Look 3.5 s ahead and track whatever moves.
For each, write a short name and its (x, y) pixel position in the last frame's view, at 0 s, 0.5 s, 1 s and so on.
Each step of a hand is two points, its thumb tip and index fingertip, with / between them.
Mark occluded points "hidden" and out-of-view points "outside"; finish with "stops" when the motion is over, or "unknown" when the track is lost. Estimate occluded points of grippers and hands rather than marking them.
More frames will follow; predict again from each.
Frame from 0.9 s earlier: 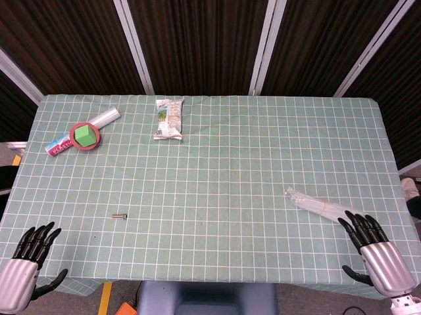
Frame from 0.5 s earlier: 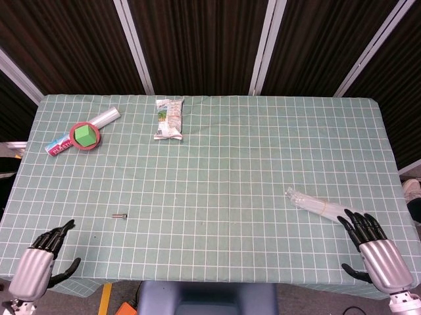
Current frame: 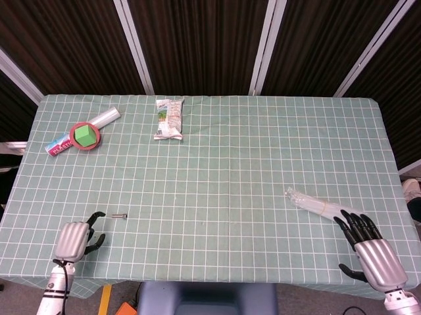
left robot hand: (104, 234)/(105, 215) (107, 224)/(106, 212) (113, 222)/(112, 211) (117, 221)/(116, 213) (117, 218)/(115, 214) (119, 218)/(117, 213) (123, 218)/(123, 211) (120, 221)/(120, 200)

